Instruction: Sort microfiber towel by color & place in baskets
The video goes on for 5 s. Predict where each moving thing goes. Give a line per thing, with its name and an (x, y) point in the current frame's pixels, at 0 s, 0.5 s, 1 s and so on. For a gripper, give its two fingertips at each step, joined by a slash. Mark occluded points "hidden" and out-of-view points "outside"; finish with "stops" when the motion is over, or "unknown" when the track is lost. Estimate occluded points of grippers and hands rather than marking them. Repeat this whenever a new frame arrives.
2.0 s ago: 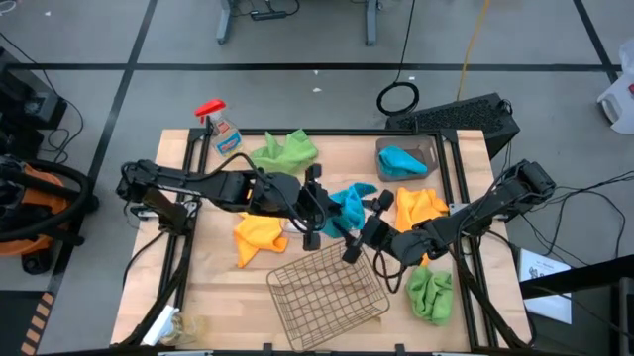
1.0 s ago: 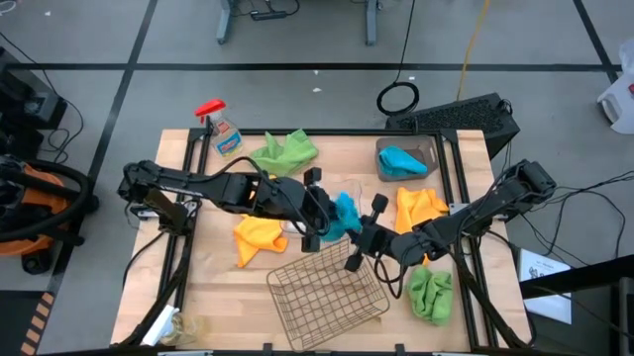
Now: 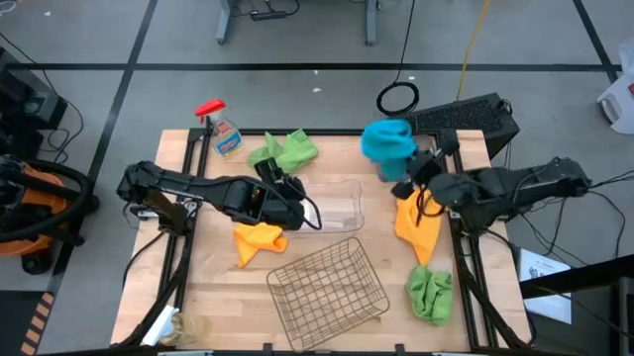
teal microfiber towel: (387, 145) (391, 148) (394, 150) (398, 154) stops
robot's left gripper: (291, 175)/(298, 192) (296, 190)/(302, 203) (297, 192)/(302, 202) (296, 194)/(301, 205) (296, 196)/(301, 206) (296, 197)/(300, 207) (295, 198)/(300, 208) (295, 207)/(300, 218) (295, 207)/(299, 218) (295, 202)/(300, 212) (295, 202)/(300, 213)
robot's right gripper: (400, 148)/(400, 148) (409, 144)/(409, 144) (406, 147)/(406, 147) (408, 149)/(408, 149) (406, 156)/(406, 156) (409, 158)/(409, 158) (409, 161)/(409, 161) (407, 164)/(408, 163) (411, 157)/(421, 150) (398, 155)/(401, 154) (394, 160)/(395, 159)

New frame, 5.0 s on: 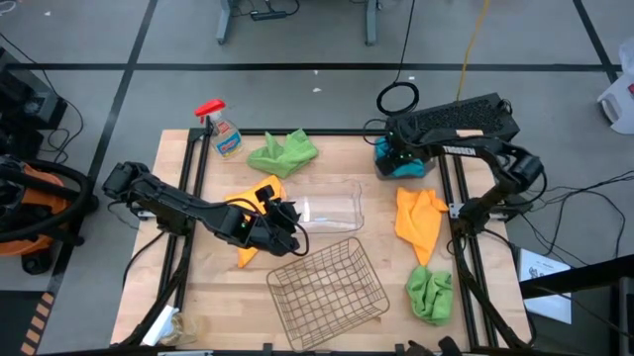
light green microfiber towel: (283, 153) (283, 153) (283, 153) (283, 153) (283, 153) (283, 153) (283, 153) (285, 153) (288, 161) (299, 168) (320, 197)
robot's left gripper: (295, 202)/(300, 213) (293, 191)/(298, 201) (296, 173)/(300, 184) (291, 152)/(295, 162) (275, 148)/(283, 160) (273, 154)/(281, 168) (275, 161)/(280, 170) (276, 164)/(276, 165) (278, 151)/(279, 152) (292, 164)/(292, 165) (309, 185)/(309, 186)
robot's right gripper: (394, 160)/(395, 159) (397, 150)/(399, 149) (389, 161)/(394, 157) (371, 197)/(375, 190) (363, 218)/(366, 210) (361, 219)/(364, 211) (361, 219)/(364, 211) (361, 219)/(364, 211) (361, 217)/(364, 209) (351, 218)/(353, 209) (337, 216)/(340, 206)

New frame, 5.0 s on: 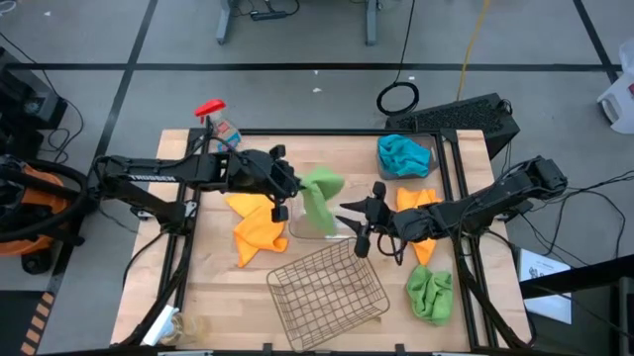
light green microfiber towel: (320, 197) (326, 212) (328, 199) (331, 186) (334, 187) (332, 194) (341, 197) (341, 204) (340, 208) stops
robot's left gripper: (309, 185)/(309, 186) (316, 203)/(316, 204) (325, 211)/(324, 212) (326, 174)/(325, 174) (330, 173)/(330, 173) (330, 182)/(330, 182) (324, 185)/(324, 190) (310, 197)/(311, 213) (303, 223)/(303, 240) stops
robot's right gripper: (337, 216)/(340, 206) (336, 206)/(345, 188) (334, 212)/(339, 198) (357, 198)/(366, 181) (333, 201)/(347, 181) (327, 191)/(336, 180) (345, 191)/(345, 191) (343, 197)/(343, 197) (338, 200)/(338, 200) stops

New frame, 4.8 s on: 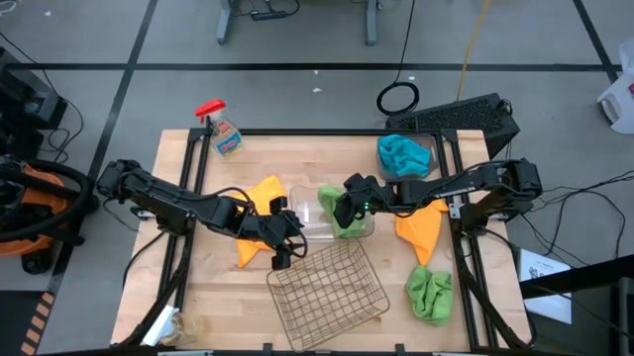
light green microfiber towel: (341, 210) (337, 210) (334, 210) (335, 211) (337, 213) (334, 215) (328, 216) stops
robot's left gripper: (304, 227)/(305, 244) (304, 227)/(305, 244) (299, 215)/(302, 232) (304, 189)/(308, 206) (329, 196)/(329, 204) (316, 208)/(316, 208) (316, 202)/(316, 203) (307, 215)/(307, 217) (300, 205)/(302, 220) (280, 213)/(281, 224) (280, 220)/(281, 225)
robot's right gripper: (337, 200)/(337, 200) (331, 203)/(334, 200) (329, 208)/(335, 202) (337, 205)/(342, 197) (363, 201)/(365, 198) (366, 199)/(367, 198) (366, 199)/(367, 199) (369, 208)/(369, 207) (375, 214)/(375, 213) (394, 232)/(394, 231) (397, 241)/(398, 241)

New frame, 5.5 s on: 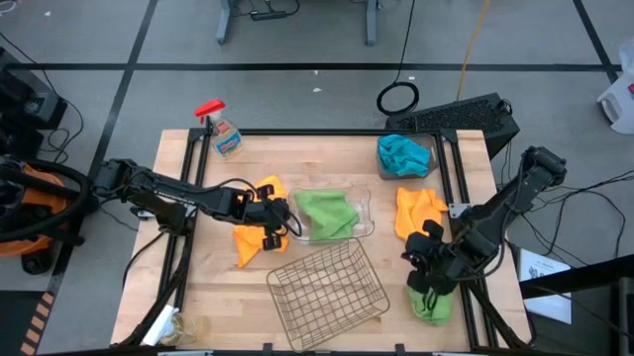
robot's left gripper: (286, 217)/(287, 220) (268, 239)/(268, 243) (267, 289)/(267, 293) (273, 292)/(273, 296) (276, 286)/(277, 290) (280, 279)/(280, 283) (284, 269)/(285, 273) stops
robot's right gripper: (403, 256)/(403, 256) (392, 274)/(392, 273) (389, 286)/(389, 285) (386, 291)/(386, 290) (385, 295)/(385, 294) (384, 301)/(384, 300) (385, 306)/(385, 305) (386, 308)/(386, 307) (407, 296)/(407, 295) (415, 301)/(419, 291) (422, 300)/(429, 286)

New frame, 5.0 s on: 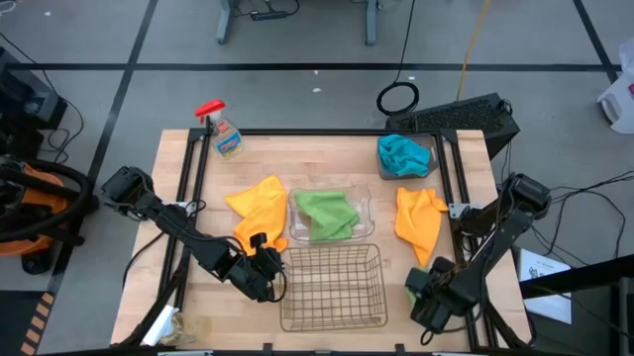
crumpled green microfiber towel: (430, 295) (426, 295) (413, 282) (396, 252) (371, 230) (347, 208) (339, 205) (336, 207) stops
robot's left gripper: (284, 264)/(284, 268) (283, 265)/(284, 269) (272, 278)/(272, 282) (271, 265)/(271, 268) (274, 257)/(274, 261) (273, 249)/(274, 253) (274, 247)/(275, 251) (274, 247)/(275, 251) (271, 237)/(272, 240) (275, 231)/(276, 235) (276, 232)/(277, 236)
robot's right gripper: (422, 300)/(429, 286) (420, 299)/(420, 298) (420, 286)/(420, 286) (405, 242)/(405, 242) (372, 205)/(372, 205) (341, 194)/(341, 194) (337, 199)/(337, 198) (336, 200)/(339, 198) (334, 204)/(337, 200) (341, 205)/(342, 204) (339, 205)/(341, 204)

